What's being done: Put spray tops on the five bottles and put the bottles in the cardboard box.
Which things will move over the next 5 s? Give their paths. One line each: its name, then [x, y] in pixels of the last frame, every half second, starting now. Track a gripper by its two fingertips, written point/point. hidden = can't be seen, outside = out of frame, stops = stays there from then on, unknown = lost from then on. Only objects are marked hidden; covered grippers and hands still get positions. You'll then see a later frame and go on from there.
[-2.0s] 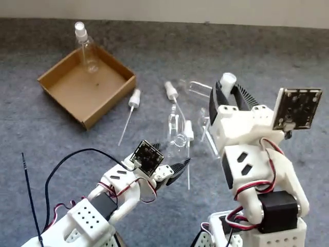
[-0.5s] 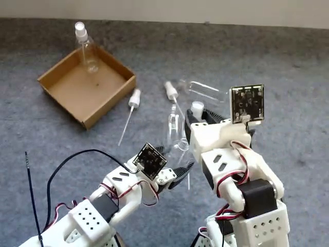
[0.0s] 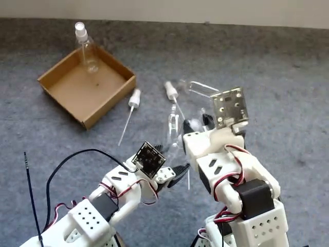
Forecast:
white spray top: [185, 139] [180, 138] [178, 137] [175, 134] [174, 134] [155, 122] [137, 110] [129, 104] [123, 94] [144, 83] [158, 80]
clear plastic bottle: [174, 157] [172, 153] [170, 151] [169, 148] [169, 147] [152, 137] [134, 126] [126, 116] [121, 104] [140, 96] [156, 95]
left gripper: [163, 145]/[190, 163] [160, 143]/[189, 158] [158, 141]/[189, 154] [157, 136]/[190, 149] [156, 135]/[189, 150] [137, 126]/[172, 133] [120, 115]/[156, 118] [109, 105]/[148, 106] [102, 94]/[143, 94] [125, 86]/[164, 91] [140, 85]/[180, 88]
right gripper: [186, 120]/[204, 114] [198, 113]/[212, 110] [201, 107]/[209, 105] [197, 110]/[203, 108] [189, 112]/[195, 109] [186, 118]/[193, 115] [180, 130]/[187, 127] [169, 131]/[175, 127] [160, 130]/[165, 127] [161, 127]/[166, 122] [156, 132]/[163, 126]

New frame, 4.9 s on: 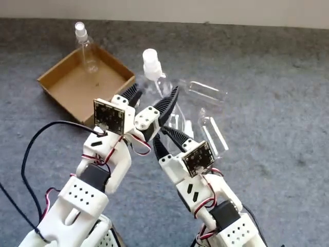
white spray top: [157, 78] [165, 88] [159, 88] [137, 79] [91, 66] [61, 55] [61, 54] [55, 56] [52, 60] [53, 61] [54, 62]
clear plastic bottle: [154, 94] [163, 99] [158, 98] [136, 91] [93, 76] [65, 65] [65, 64] [58, 67] [56, 71] [57, 72] [59, 73]
left gripper: [138, 83]/[178, 86] [148, 89]/[187, 94] [142, 89]/[181, 93] [121, 83]/[158, 84] [80, 71]/[113, 70] [51, 61]/[81, 58] [51, 61]/[80, 58] [45, 63]/[72, 60] [42, 64]/[68, 61] [43, 65]/[69, 61] [43, 65]/[71, 62]
right gripper: [155, 132]/[161, 127] [157, 134]/[168, 124] [160, 129]/[169, 122] [162, 123]/[167, 120] [162, 125]/[168, 122] stops

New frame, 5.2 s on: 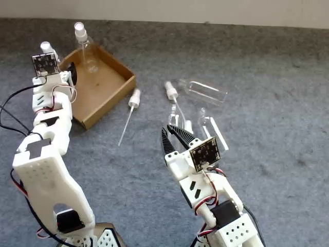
left gripper: [43, 65]/[73, 62] [42, 65]/[74, 63] [41, 63]/[82, 64] [32, 56]/[79, 58] [33, 53]/[90, 59] [71, 77]/[133, 92] [90, 110]/[152, 124] [95, 125]/[153, 134] [99, 133]/[118, 129] [115, 137]/[132, 135] [120, 134]/[137, 130]
right gripper: [163, 127]/[168, 125] [163, 127]/[168, 125] [163, 127]/[168, 125] [163, 127]/[168, 125] [165, 126]/[171, 124] [166, 129]/[172, 126] [167, 131]/[170, 130] [167, 132]/[170, 131] [167, 132]/[170, 131] [167, 132]/[170, 131] [171, 130]/[173, 129]

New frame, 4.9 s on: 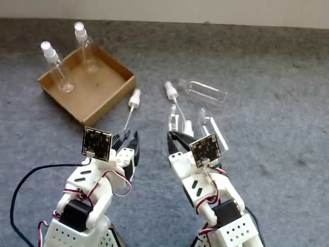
left gripper: [120, 134]/[137, 130] [120, 134]/[137, 130] [120, 134]/[137, 130] [121, 133]/[138, 130] [121, 133]/[138, 130] [121, 134]/[138, 131] [118, 133]/[134, 131] [105, 130]/[121, 129] [102, 128]/[118, 128] [115, 128]/[132, 130] [132, 122]/[147, 127]
right gripper: [168, 132]/[170, 131] [183, 124]/[185, 123] [191, 123]/[194, 123] [210, 123]/[213, 123] [226, 125]/[229, 124] [234, 127]/[236, 126] [241, 135]/[244, 134] [247, 137]/[250, 137] [250, 136]/[253, 136] [249, 133]/[252, 132] [247, 132]/[249, 132]

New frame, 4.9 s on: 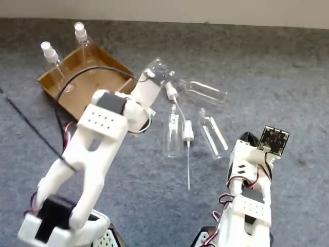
clear plastic bottle: [173, 132] [173, 132] [173, 132] [173, 132] [169, 132] [163, 132] [160, 133] [158, 133] [155, 132] [154, 132] [152, 131]
white spray top: [177, 104] [177, 104] [177, 104] hidden [173, 105] [171, 106] [170, 106] [169, 106] [169, 107] stops
left gripper: [130, 123]/[144, 128] [138, 120]/[153, 126] [147, 118]/[165, 125] [155, 119]/[180, 128] [154, 119]/[183, 128] [151, 118]/[177, 127] [150, 118]/[173, 125] [148, 117]/[170, 125] [145, 120]/[169, 129] [143, 125]/[168, 134] [142, 125]/[167, 134]

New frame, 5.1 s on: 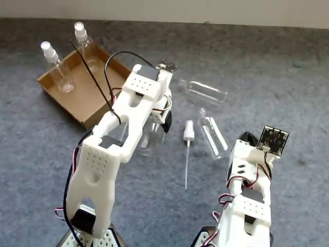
clear plastic bottle: [151, 131] [150, 128] [153, 126] [156, 123] [135, 146] [130, 137] stops
left gripper: [142, 125]/[167, 133] [141, 120]/[165, 128] [143, 119]/[171, 127] [145, 118]/[177, 126] [127, 134]/[157, 149] [120, 127]/[153, 135] [120, 128]/[153, 134] [121, 128]/[154, 134] [122, 127]/[154, 132] stops
right gripper: [247, 132]/[249, 132] [247, 132]/[249, 132] [247, 132]/[249, 132] [247, 132]/[249, 132] [243, 131]/[246, 131] [243, 131]/[246, 131] [238, 138]/[241, 138] [216, 134]/[221, 134] [194, 129]/[203, 129] [184, 130]/[198, 129] [182, 132]/[197, 131]

